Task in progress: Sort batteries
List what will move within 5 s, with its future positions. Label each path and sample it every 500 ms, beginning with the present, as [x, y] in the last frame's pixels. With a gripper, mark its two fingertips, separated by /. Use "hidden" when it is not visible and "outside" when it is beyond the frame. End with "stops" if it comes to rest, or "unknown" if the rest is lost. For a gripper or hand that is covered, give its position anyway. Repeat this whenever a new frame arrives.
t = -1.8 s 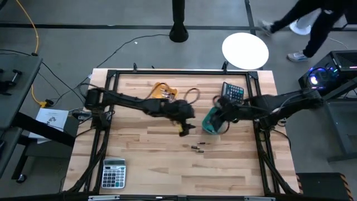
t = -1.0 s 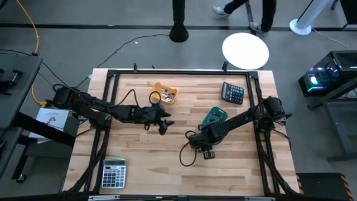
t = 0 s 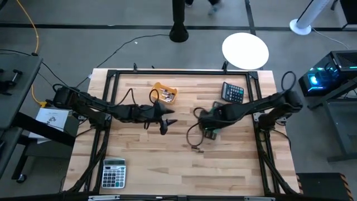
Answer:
green tray: [214, 120] [214, 120] [214, 120] [214, 120] [214, 120] [214, 120] [215, 119] [217, 115] [219, 111] stops
black and copper battery: [195, 147] [195, 147] [195, 147] [197, 146] [200, 143] [201, 142] hidden hidden hidden hidden hidden
robot's left gripper: [174, 113]/[177, 120] [186, 116]/[187, 125] [196, 140]/[194, 150] [194, 142]/[193, 151] [192, 139]/[192, 139] [186, 130]/[186, 131] stops
robot's right gripper: [208, 122]/[208, 121] [210, 124]/[212, 120] [215, 118]/[219, 113] [216, 117]/[219, 112] [216, 116]/[219, 111] [202, 135]/[205, 130] [201, 143]/[205, 140] [208, 138]/[212, 135] [213, 127]/[217, 123] [211, 132]/[214, 126] [211, 137]/[213, 132]

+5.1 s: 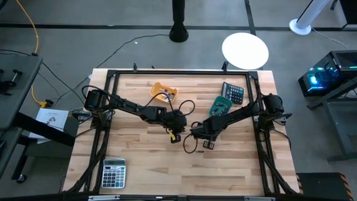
small black and copper battery: [200, 151] [200, 151] hidden hidden hidden hidden hidden hidden hidden [221, 118] [221, 118]
robot's left gripper: [184, 130]/[184, 131] [185, 122]/[185, 124] [186, 117]/[186, 118] [180, 125]/[180, 127] [170, 114]/[170, 115] [163, 115]/[165, 121] [160, 101]/[162, 108] [158, 90]/[162, 95] [163, 92]/[166, 95] [170, 96]/[170, 96] [168, 96]/[168, 96]
robot's right gripper: [211, 137]/[212, 134] [215, 125]/[215, 125] [221, 105]/[223, 103] [206, 130]/[209, 124] [205, 155]/[205, 148] [201, 155]/[202, 148] [208, 131]/[208, 131] [224, 112]/[224, 112] [219, 109]/[224, 107] stops

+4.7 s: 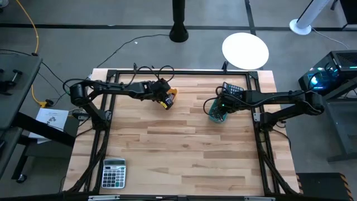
yellow tray: [164, 93] [164, 94] [164, 96] [163, 106] [162, 112] stops
green tray: [220, 109] [220, 109] [220, 109] [220, 109] [220, 109] [220, 109] [219, 110] [213, 112] [207, 115] [204, 116] [202, 115]
thin black battery: hidden hidden hidden hidden hidden hidden [218, 113] [212, 115] [206, 117] [204, 118] [201, 118]
black and copper battery: hidden hidden hidden hidden hidden hidden [213, 113] [208, 116] [203, 119] [201, 121] [199, 120]
small black and copper battery: [221, 118] [221, 118] [221, 118] [221, 118] [221, 118] [221, 118] [220, 118] [216, 119] [211, 121] hidden hidden
robot's left gripper: [168, 96]/[168, 96] [169, 97]/[169, 97] [170, 102]/[170, 102] [160, 118]/[160, 118] [156, 119]/[156, 119] [148, 96]/[148, 96] [140, 101]/[140, 101] [138, 108]/[138, 108] [150, 113]/[150, 113] [147, 117]/[147, 117] [151, 109]/[151, 109]
robot's right gripper: [218, 110]/[223, 107] [217, 109]/[222, 107] [216, 109]/[221, 107] [216, 109]/[221, 107] [214, 110]/[219, 108] [227, 114]/[232, 112] [238, 97]/[238, 97] [230, 103]/[230, 103] [211, 105]/[211, 105] [220, 112]/[220, 112] [214, 121]/[214, 121]

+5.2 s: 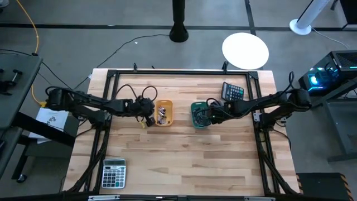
yellow tray: [163, 113] [168, 114] [173, 115] [176, 116] [177, 115] [181, 113] [177, 108] [177, 108] [181, 110] stops
robot's left gripper: [155, 111]/[155, 111] [162, 113]/[162, 113] [167, 112]/[167, 112] [158, 113]/[158, 113] [165, 122]/[165, 122] [173, 124]/[173, 124] [175, 123]/[175, 123] [165, 108]/[165, 108] [171, 107]/[171, 107] [172, 110]/[172, 110] [172, 112]/[172, 112]
robot's right gripper: [210, 120]/[210, 120] [207, 118]/[207, 118] [203, 117]/[203, 117] [212, 121]/[212, 121] [210, 124]/[210, 124] [207, 125]/[207, 125] [207, 125]/[207, 125] [214, 116]/[214, 116] [209, 107]/[209, 107] [210, 104]/[210, 104] [213, 107]/[213, 107]

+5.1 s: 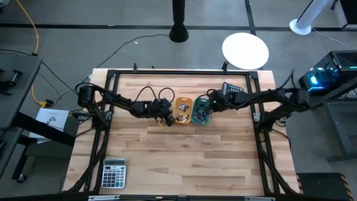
robot's left gripper: [172, 112]/[172, 112] [173, 117]/[173, 117] [170, 109]/[170, 109] [152, 98]/[152, 98] [149, 100]/[149, 100] [149, 100]/[149, 100] [141, 97]/[141, 97] [131, 93]/[131, 93] [135, 96]/[135, 96] [135, 96]/[135, 96] [139, 104]/[139, 104]
robot's right gripper: [212, 107]/[212, 107] [207, 107]/[207, 107] [217, 102]/[217, 102] [220, 94]/[220, 94] [220, 102]/[220, 102] [215, 102]/[215, 102] [214, 112]/[214, 112] [214, 117]/[214, 117] [214, 118]/[214, 118] [216, 118]/[216, 118] [219, 117]/[219, 117]

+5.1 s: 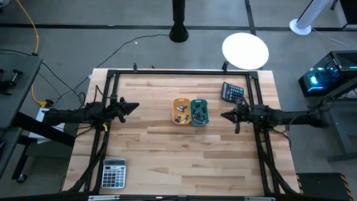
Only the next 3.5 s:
robot's right gripper: [220, 116]/[220, 116] [225, 110]/[225, 110] stops

